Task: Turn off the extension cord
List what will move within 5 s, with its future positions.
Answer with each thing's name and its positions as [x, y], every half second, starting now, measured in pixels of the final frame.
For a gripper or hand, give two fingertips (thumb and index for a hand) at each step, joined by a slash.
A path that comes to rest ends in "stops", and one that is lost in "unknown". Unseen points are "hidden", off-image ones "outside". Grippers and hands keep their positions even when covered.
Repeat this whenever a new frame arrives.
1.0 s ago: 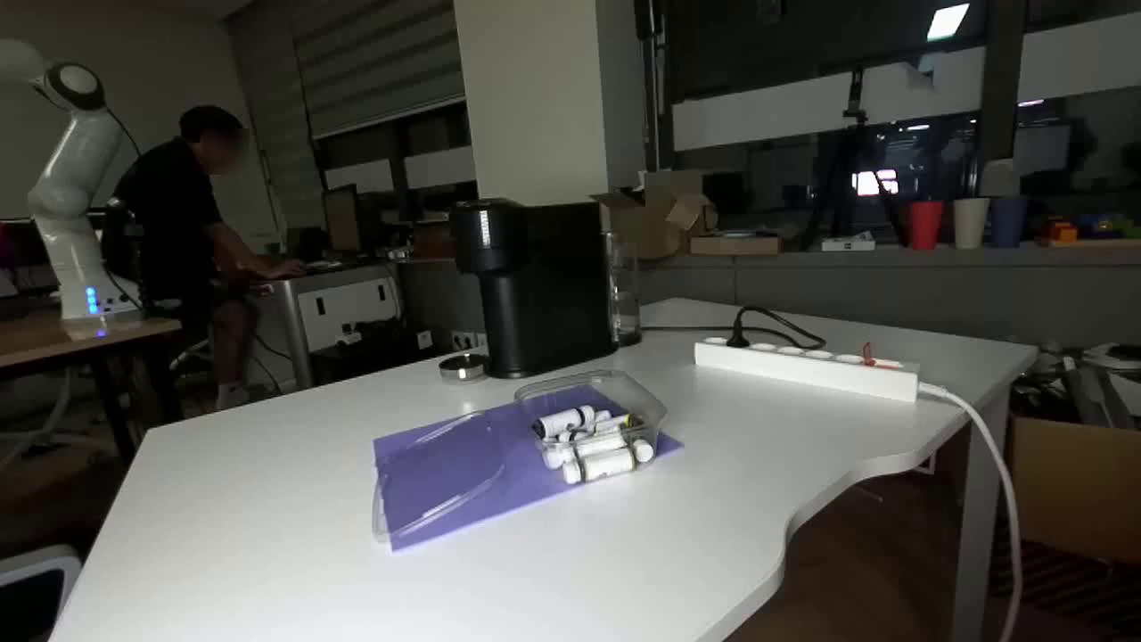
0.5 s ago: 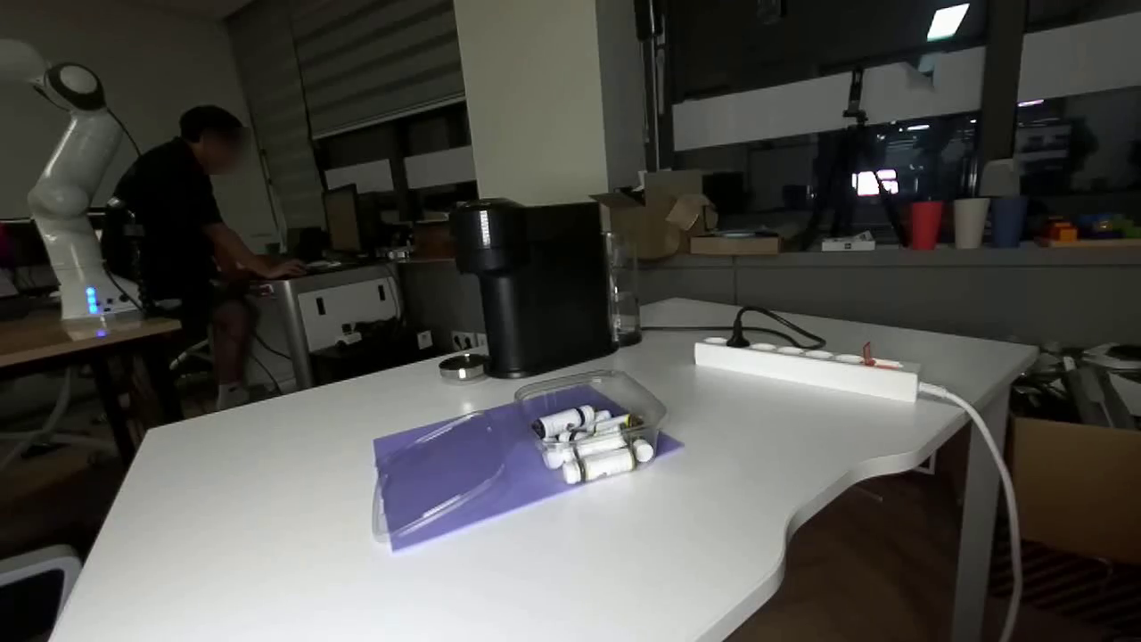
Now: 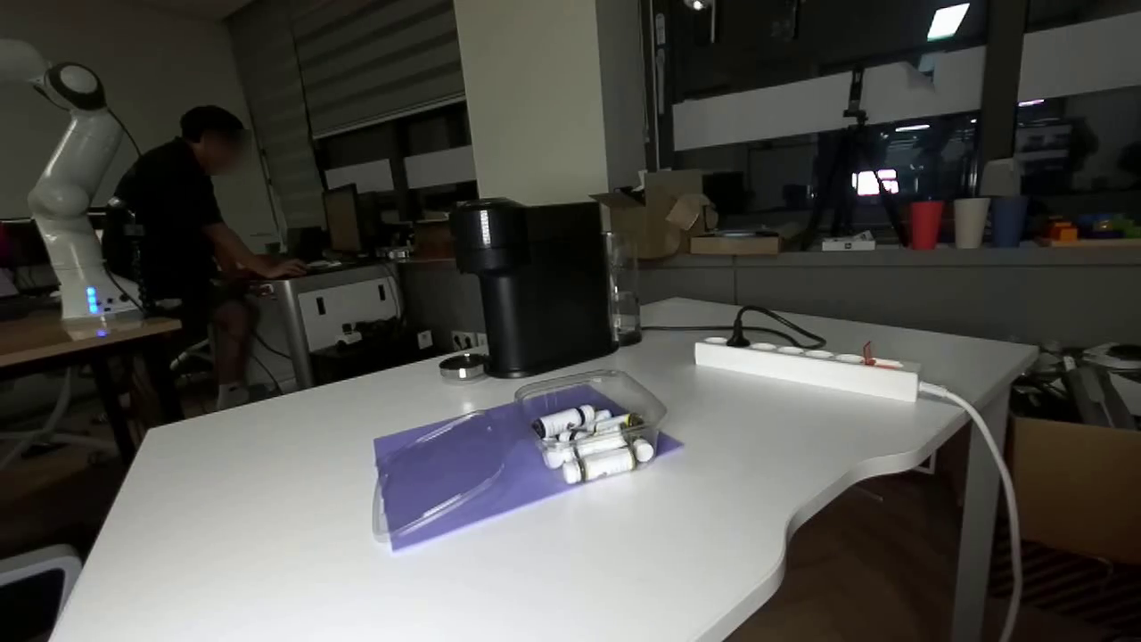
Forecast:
black robot gripper: [699, 30]/[784, 36] [753, 88]/[789, 87] [767, 112]/[779, 110] [776, 110]/[788, 108] [799, 126]/[809, 125] [834, 159]/[843, 157] [869, 192]/[876, 190] [900, 236]/[907, 234] [904, 237]/[911, 235] [919, 262]/[924, 259] [904, 306]/[908, 303]

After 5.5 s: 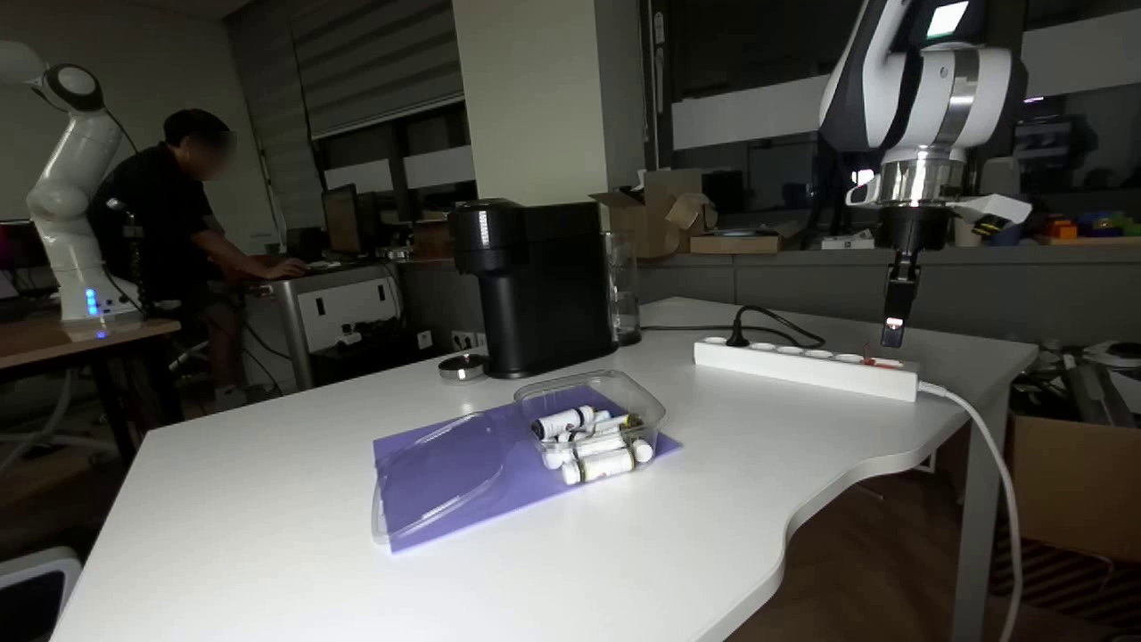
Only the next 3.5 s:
black robot gripper: [890, 348]/[893, 344] [883, 357]/[888, 354] [882, 365]/[887, 361] [882, 367]/[887, 364] [881, 367]/[886, 364] [879, 371]/[885, 367] [862, 323]/[868, 319] [877, 194]/[861, 198]
human hand: [291, 269]/[307, 271] [261, 276]/[269, 283] [246, 278]/[251, 288] [238, 278]/[243, 288] [230, 277]/[234, 287] [228, 276]/[232, 287] [224, 274]/[228, 285] [228, 246]/[235, 253]

